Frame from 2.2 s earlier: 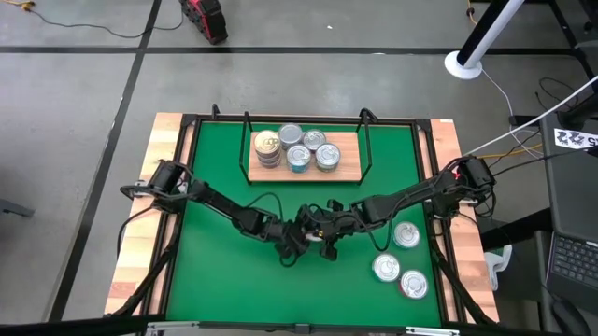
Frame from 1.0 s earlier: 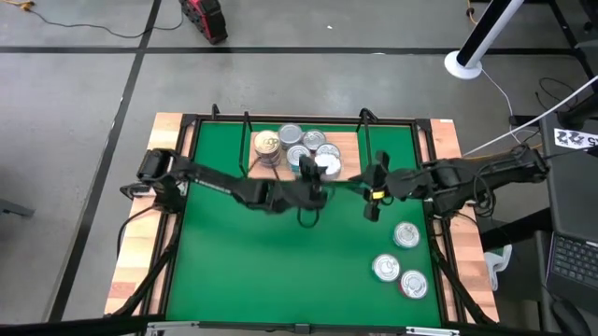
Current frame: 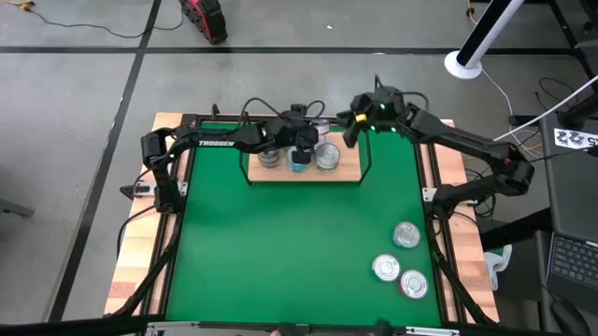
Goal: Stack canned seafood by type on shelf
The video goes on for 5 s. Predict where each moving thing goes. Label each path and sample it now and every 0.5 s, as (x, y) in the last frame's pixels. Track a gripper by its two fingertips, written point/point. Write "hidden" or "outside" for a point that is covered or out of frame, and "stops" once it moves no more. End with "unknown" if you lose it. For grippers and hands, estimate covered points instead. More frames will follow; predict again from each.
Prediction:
pink-label seafood can: (320, 126) (317, 131) (317, 133) (316, 133) stops
robot's left gripper: (320, 126)/(320, 135) (318, 131)/(318, 139) (319, 132)/(319, 140) (319, 130)/(318, 142) (321, 132)/(319, 145) (321, 132)/(320, 145) (323, 134)/(322, 147) (333, 159)/(330, 173) (337, 193)/(333, 208) (336, 213)/(331, 228) (335, 219)/(331, 233)
robot's right gripper: (334, 121)/(336, 117) (321, 116)/(324, 112) (321, 120)/(323, 116) (324, 126)/(326, 122) (324, 126)/(326, 122) (324, 127)/(327, 123) (325, 129)/(328, 125) (334, 124)/(336, 120) (354, 189)/(354, 183) (382, 255)/(382, 249) (389, 278)/(392, 269)

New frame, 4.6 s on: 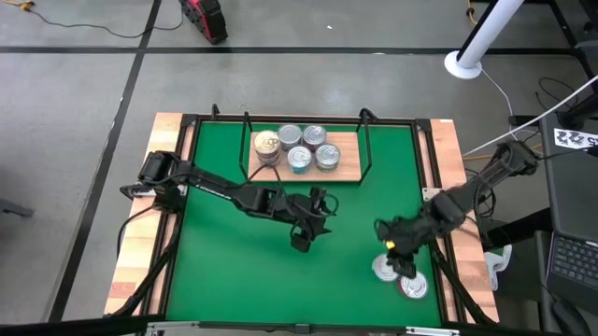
teal-label seafood can: (386, 268) (386, 268) hidden hidden hidden (375, 240) (366, 240) (357, 240) (336, 244) (327, 248) (323, 253)
robot's left gripper: (336, 216)/(331, 231) (335, 219)/(331, 233) (335, 219)/(330, 233) (334, 219)/(329, 234) (334, 219)/(329, 234) (334, 219)/(329, 234) (334, 219)/(329, 234) (335, 237)/(327, 250) (337, 244)/(329, 255) (330, 247)/(322, 258) (326, 252)/(318, 262)
robot's right gripper: (387, 264)/(387, 258) (387, 278)/(391, 267) (380, 290)/(384, 278) (375, 284)/(378, 274) (371, 259)/(374, 251) (376, 250)/(378, 247) (377, 248)/(377, 247) (363, 250)/(363, 250) (339, 254)/(339, 254) (331, 256)/(331, 256) (326, 260)/(326, 260)

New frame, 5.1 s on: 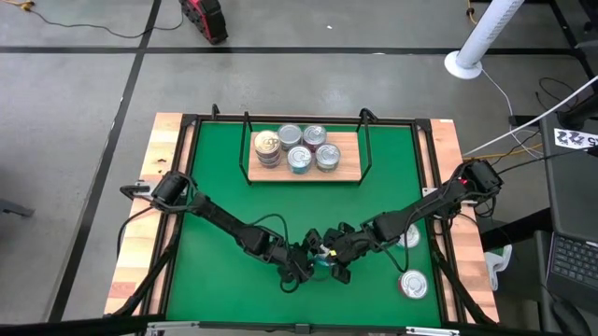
teal-label seafood can: (322, 255) (320, 255) (318, 255) (318, 254) (320, 234) (315, 202) (308, 168) (302, 155) stops
robot's left gripper: (325, 254)/(316, 263) (323, 254)/(315, 264) (322, 252)/(315, 262) (320, 254)/(316, 260) (321, 241)/(318, 248) (315, 186)/(313, 193) (309, 156)/(308, 164) (302, 156)/(301, 164) (302, 154)/(301, 165) (299, 149)/(302, 163) (304, 156)/(304, 170)
robot's right gripper: (326, 260)/(326, 260) (324, 261)/(324, 261) (320, 259)/(320, 259) (321, 260)/(321, 259) (328, 251)/(329, 245) (343, 230)/(345, 224) stops

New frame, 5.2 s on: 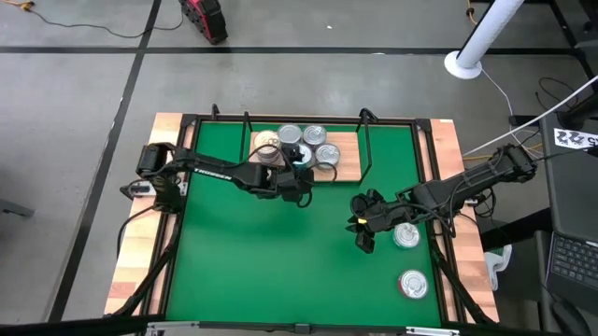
teal-label seafood can: (406, 235) (406, 235) (406, 235) (406, 235) (406, 235) (406, 235) (403, 230) (395, 230) (392, 228) (389, 226) (388, 225)
robot's left gripper: (305, 156)/(305, 171) (304, 153)/(305, 168) (309, 179)/(310, 194) (312, 197)/(312, 213) (312, 197)/(312, 213) (312, 197)/(312, 213) (312, 197)/(312, 213) (313, 200)/(312, 216) (318, 201)/(318, 217) stops
robot's right gripper: (347, 229)/(348, 223) (350, 236)/(352, 229) (375, 266)/(375, 259) (396, 256)/(398, 250) (398, 248)/(402, 242) (397, 247)/(400, 240) (396, 237)/(397, 234) (391, 240)/(391, 240) (385, 248)/(385, 248) (389, 234)/(389, 234) (389, 242)/(390, 238)

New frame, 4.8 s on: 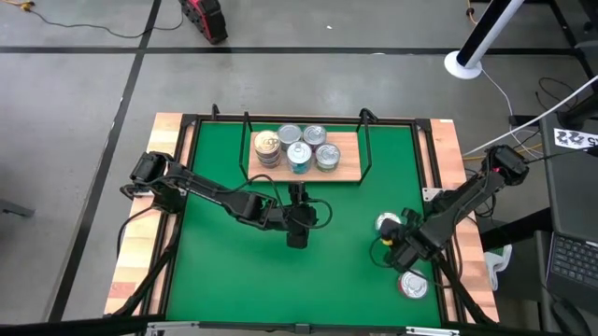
teal-label seafood can: (388, 225) (388, 225) (386, 223) (384, 223) (383, 224) (376, 231) (357, 239) (337, 245) (327, 249) (326, 251) (326, 228)
robot's left gripper: (318, 203)/(318, 220) (318, 203)/(318, 220) (318, 203)/(318, 220) (318, 203)/(318, 220) (318, 203)/(318, 220) (319, 205)/(318, 222) (334, 232)/(329, 248) (335, 246)/(327, 259) (334, 243)/(327, 255) (331, 248)/(327, 255) (329, 227)/(326, 234)
robot's right gripper: (390, 237)/(390, 237) (386, 242)/(389, 231) (386, 236)/(389, 228) (386, 231)/(387, 229) (383, 232)/(383, 232) (376, 241)/(376, 241) (357, 252)/(357, 251) (338, 253)/(338, 253) (327, 253)/(327, 253) (328, 257)/(328, 253) (337, 243)/(338, 238)

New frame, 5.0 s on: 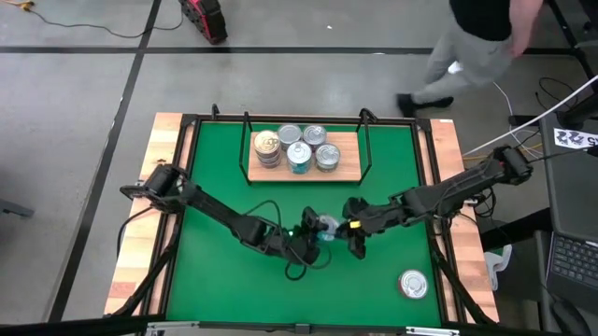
teal-label seafood can: (326, 228) (325, 195) (312, 164) (302, 151) (301, 150) (301, 152) (301, 154) (299, 150) stops
robot's left gripper: (329, 227)/(326, 234) (325, 188)/(323, 195) (314, 160)/(312, 166) (304, 147)/(303, 154) (302, 146)/(299, 156) (302, 147)/(298, 159) (300, 150)/(297, 163) (294, 147)/(290, 161) (293, 148)/(289, 161) (297, 165)/(295, 180) (297, 195)/(297, 211)
robot's right gripper: (337, 243)/(338, 238) (349, 228)/(350, 223) (360, 227)/(361, 222) (360, 227)/(361, 222) (359, 227)/(360, 222) (360, 227)/(361, 222) (361, 229)/(362, 223) (361, 230)/(362, 225) (363, 233)/(364, 228) (369, 246)/(369, 240) (393, 285)/(393, 278)

